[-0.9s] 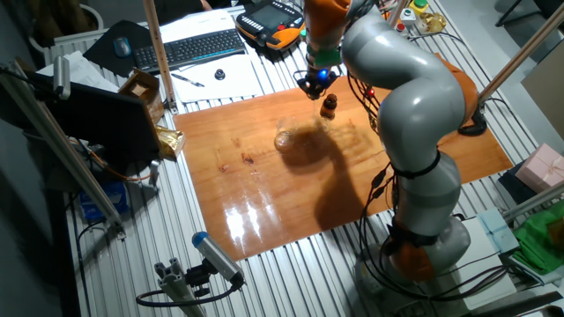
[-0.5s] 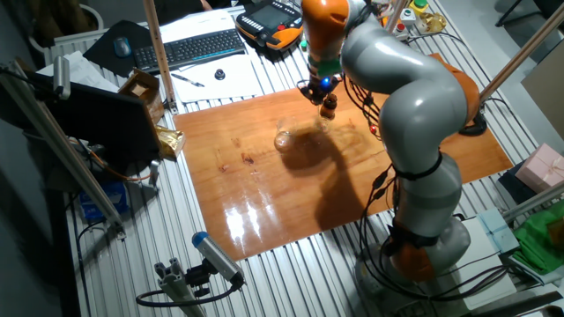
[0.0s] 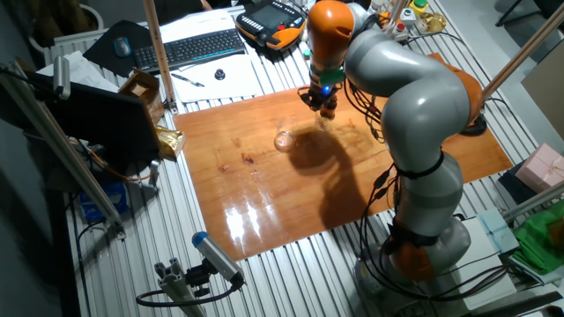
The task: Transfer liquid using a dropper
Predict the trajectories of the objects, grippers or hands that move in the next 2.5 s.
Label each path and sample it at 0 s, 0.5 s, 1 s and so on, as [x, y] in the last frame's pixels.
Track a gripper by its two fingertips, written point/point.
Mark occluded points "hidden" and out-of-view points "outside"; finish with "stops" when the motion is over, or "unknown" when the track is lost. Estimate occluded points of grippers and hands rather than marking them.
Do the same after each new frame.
glass dropper: [317, 112] [318, 117] [319, 122] [319, 118] [312, 118] [303, 119]
gripper: [314, 109]/[315, 109] [313, 114]/[313, 114] [312, 116]/[316, 115] [309, 115]/[317, 113] [306, 110]/[313, 108] [300, 114]/[300, 114]

